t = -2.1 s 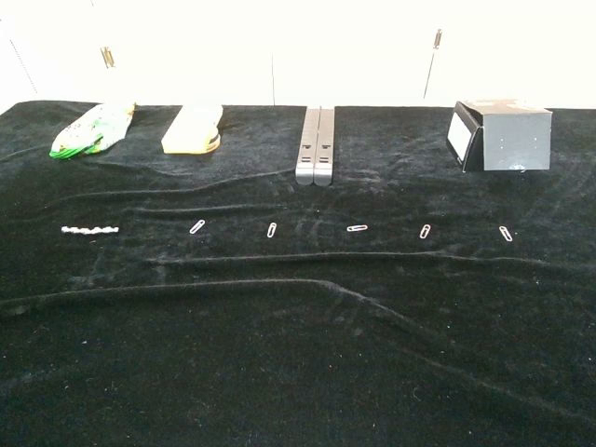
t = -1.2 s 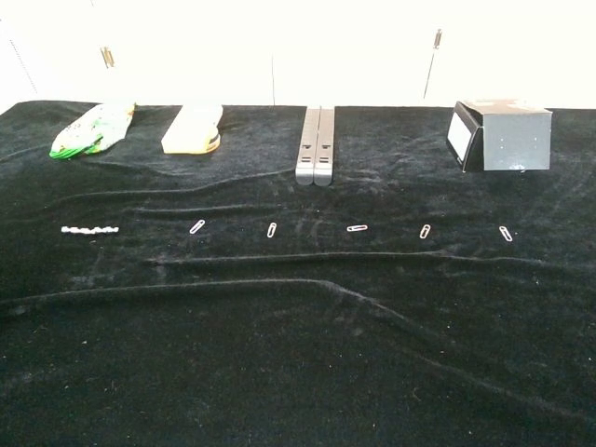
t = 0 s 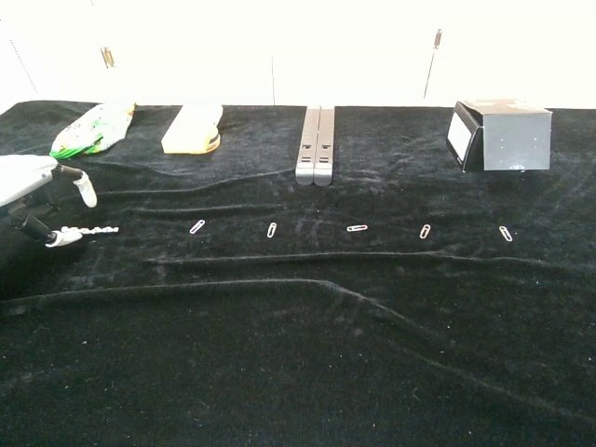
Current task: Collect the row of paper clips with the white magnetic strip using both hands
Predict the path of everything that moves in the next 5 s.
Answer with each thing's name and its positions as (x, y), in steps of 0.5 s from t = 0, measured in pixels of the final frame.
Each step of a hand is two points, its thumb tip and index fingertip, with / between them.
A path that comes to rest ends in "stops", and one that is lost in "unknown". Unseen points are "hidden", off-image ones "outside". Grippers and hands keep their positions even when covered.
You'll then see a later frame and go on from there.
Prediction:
white magnetic strip: (90, 230) (90, 230) (92, 229) (100, 218) (145, 206) (202, 205) (229, 213) (227, 217) (220, 215) (242, 210) (279, 211)
left robot hand: (81, 236)/(92, 206) (89, 237)/(92, 221) (92, 235)/(89, 227) (101, 224)/(97, 217) (147, 212)/(142, 206) (203, 211)/(198, 205) (230, 219)/(225, 213) (229, 222)/(224, 216) (223, 221)/(218, 215) (244, 216)/(239, 211) (281, 217)/(276, 212)

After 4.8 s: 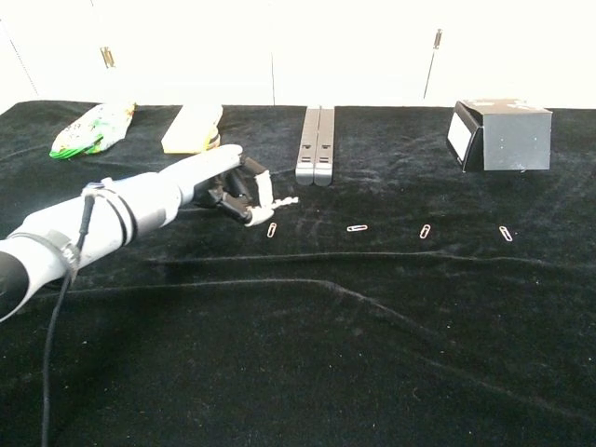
white magnetic strip: (271, 206) (292, 219) (299, 222) (308, 213) (327, 214) (345, 244) (356, 260) (357, 279) stops
paper clip: (272, 230) hidden hidden hidden hidden hidden hidden (328, 263) (326, 267) stops
left robot hand: (273, 212)/(267, 207) (293, 224)/(288, 219) (301, 227)/(296, 221) (309, 219)/(304, 213) (325, 220)/(320, 214) (342, 251)/(337, 244) (353, 265)/(347, 259) (351, 274)/(358, 247) (294, 251)/(310, 207) (130, 180)/(152, 131) outside

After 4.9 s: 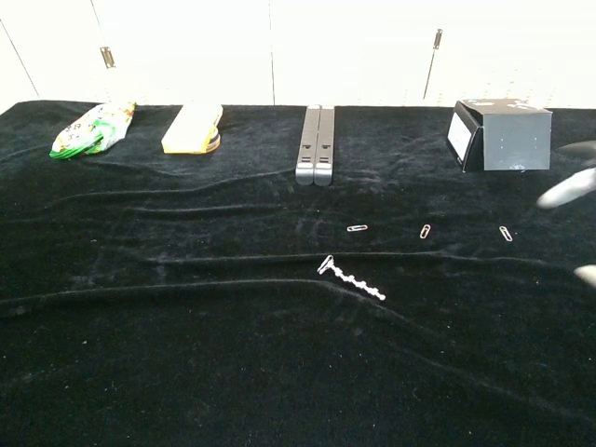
right robot hand: (576, 271)/(540, 204) (442, 284)/(417, 225) (405, 292)/(384, 237) (381, 297)/(363, 246) (383, 294)/(366, 244) (389, 279)/(371, 232) (394, 275)/(379, 243) (389, 280)/(379, 259) (376, 284)/(369, 267) (364, 282)/(359, 267) (363, 279)/(362, 267)

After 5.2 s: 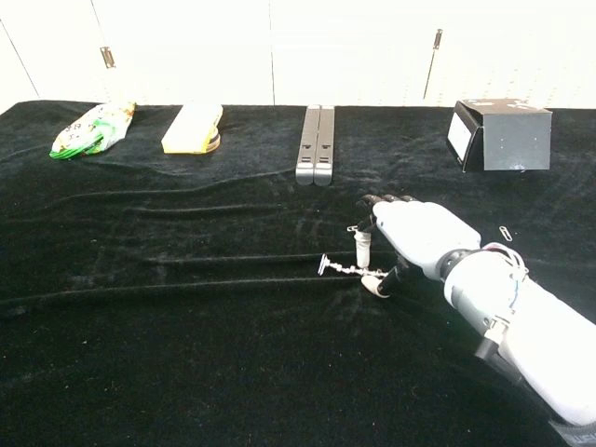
white magnetic strip: (359, 271) (358, 257) (372, 224) (403, 217) (391, 226) (390, 226) (415, 218) (455, 230) (455, 234) (446, 233) (446, 224)
paper clip: (322, 263) (320, 248) (336, 215) (368, 209) (359, 220) (358, 218) (380, 210) (420, 223) (422, 225) (413, 224) (411, 219)
paper clip: (323, 266) (321, 251) (337, 219) (369, 213) (360, 223) (359, 221) (381, 213) (421, 226) (423, 227) (413, 227) (412, 222)
paper clip: (358, 228) (358, 228) (358, 228) (357, 228) (355, 228) (353, 225) (376, 216) (416, 226) (415, 229) (407, 230) (407, 225)
right robot hand: (363, 277)/(363, 267) (361, 264)/(361, 254) (376, 234)/(377, 223) (406, 224)/(408, 214) (395, 233)/(396, 224) (393, 232)/(395, 224) (417, 225)/(419, 215) (459, 237)/(460, 228) (459, 241)/(459, 232) (449, 240)/(450, 231) (450, 230)/(450, 220)

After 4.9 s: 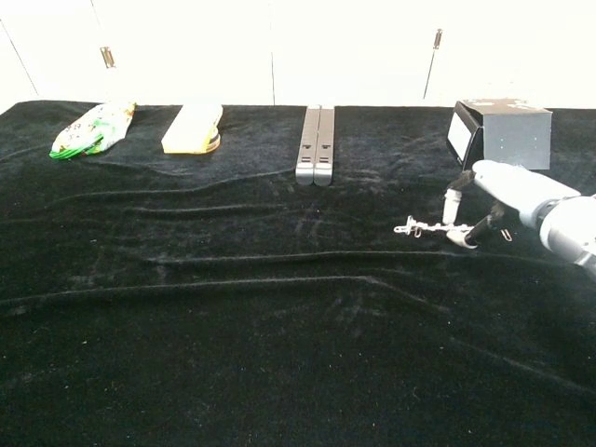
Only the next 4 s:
white magnetic strip: (443, 227) (455, 210) (509, 216) (530, 224) (529, 229) (557, 237) (579, 266) (575, 292) (571, 299)
paper clip: (409, 223) (421, 203) (470, 211) (491, 217) (491, 219) (517, 226) (537, 256) (540, 293) (541, 307)
paper clip: (410, 226) (422, 206) (471, 214) (492, 220) (492, 222) (518, 229) (538, 259) (541, 297) (542, 311)
paper clip: (404, 229) (417, 209) (466, 216) (487, 221) (488, 222) (512, 228) (530, 256) (530, 293) (529, 307)
paper clip: (418, 230) (429, 210) (481, 219) (501, 225) (500, 227) (528, 237) (551, 267) (552, 300) (551, 312)
paper clip: (506, 234) (506, 234) (506, 234) (506, 233) (506, 231) (536, 240) (562, 269) (559, 299) (555, 308)
right robot hand: (448, 234)/(448, 223) (458, 216)/(460, 207) (512, 223)/(514, 213) (532, 231)/(535, 222) (531, 235)/(533, 226) (565, 245)/(566, 235) (593, 273)/(593, 261) (588, 284)/(576, 224) outside

